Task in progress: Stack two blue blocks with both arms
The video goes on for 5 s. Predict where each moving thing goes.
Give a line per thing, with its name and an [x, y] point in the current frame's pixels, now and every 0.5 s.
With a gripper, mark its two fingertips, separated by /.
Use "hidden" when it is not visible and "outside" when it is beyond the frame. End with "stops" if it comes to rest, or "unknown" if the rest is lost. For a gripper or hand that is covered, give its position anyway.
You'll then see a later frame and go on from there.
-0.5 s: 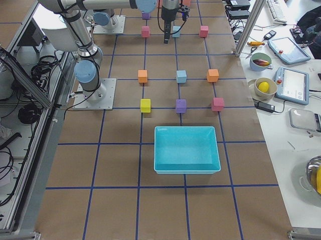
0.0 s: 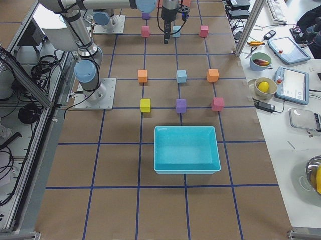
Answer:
light blue block: [181, 76] [181, 76] [181, 76] [181, 76] [181, 76] [185, 71] [189, 65] [190, 59] [188, 53] [186, 51] [185, 52]
left gripper: [166, 43]/[166, 38] [172, 53]/[173, 47] [179, 62]/[179, 56] [186, 71]/[185, 64] [181, 78]/[181, 72] [184, 74]/[184, 68] [188, 68]/[188, 62] [189, 62]/[189, 57] [187, 56]/[187, 51] [185, 53]/[185, 48] [184, 54]/[184, 49]
right gripper: outside outside outside outside outside outside outside [177, 26]/[177, 22] [176, 31]/[176, 26] [176, 33]/[176, 29] [177, 30]/[177, 26]

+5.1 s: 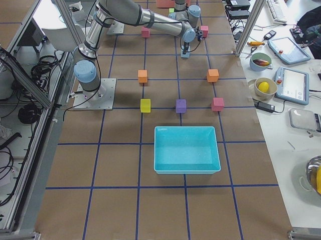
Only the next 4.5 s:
left gripper: [184, 54]/[184, 49] [186, 52]/[186, 46] [189, 50]/[189, 44] [188, 50]/[188, 44] [181, 47]/[181, 41] [174, 45]/[174, 39] [168, 43]/[168, 37] stops
right gripper: [177, 30]/[177, 26] [178, 27]/[178, 23] [180, 24]/[180, 20] [184, 26]/[184, 22] [184, 33]/[184, 29] [185, 40]/[185, 36] [186, 46]/[186, 41] [185, 47]/[186, 41] [185, 48]/[186, 41] outside

